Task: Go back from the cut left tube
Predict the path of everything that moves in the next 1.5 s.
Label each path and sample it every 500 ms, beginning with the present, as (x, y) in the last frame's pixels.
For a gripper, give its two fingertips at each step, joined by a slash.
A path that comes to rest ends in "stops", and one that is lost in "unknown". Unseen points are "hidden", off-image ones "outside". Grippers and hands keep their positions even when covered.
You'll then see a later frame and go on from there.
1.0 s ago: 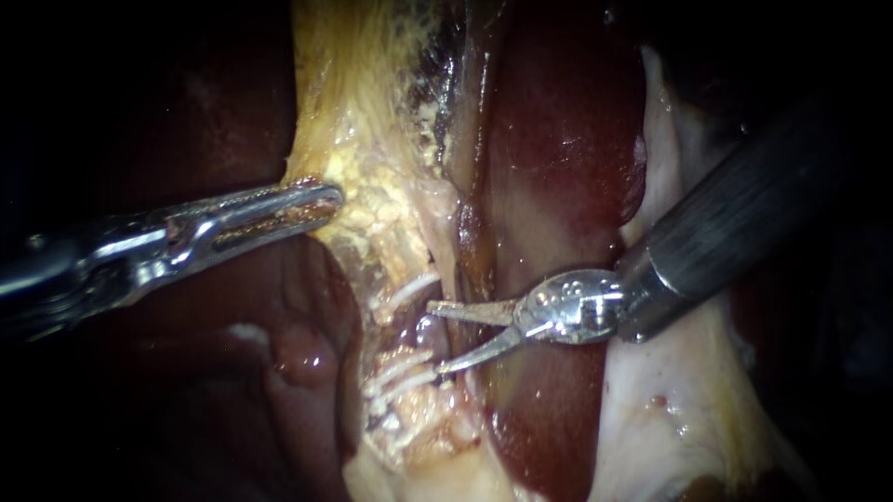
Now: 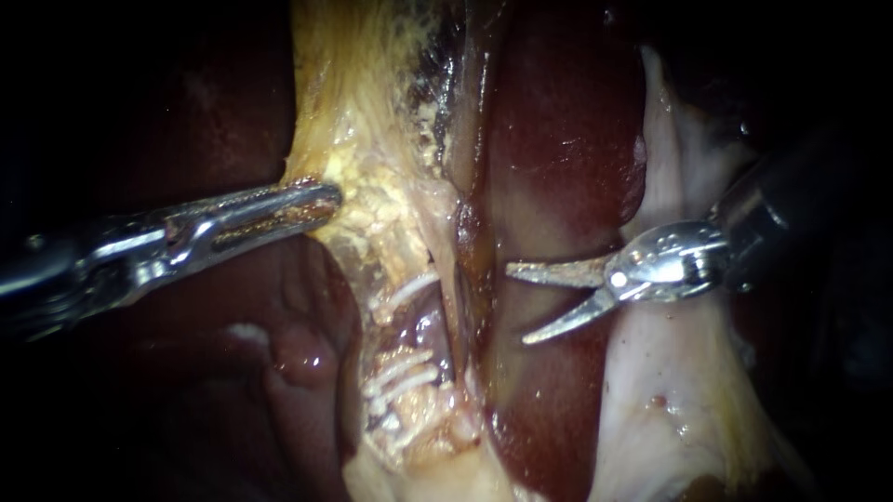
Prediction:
yellowish gallbladder: (377, 128) (377, 128) (406, 128) (420, 125)
left gripper: (339, 191)/(332, 212) (339, 191)/(332, 212) (399, 192)/(392, 212) (416, 183)/(409, 202)
right gripper: (507, 269)/(525, 340) (534, 240)/(554, 317) (540, 244)/(558, 322) (540, 245)/(558, 323)

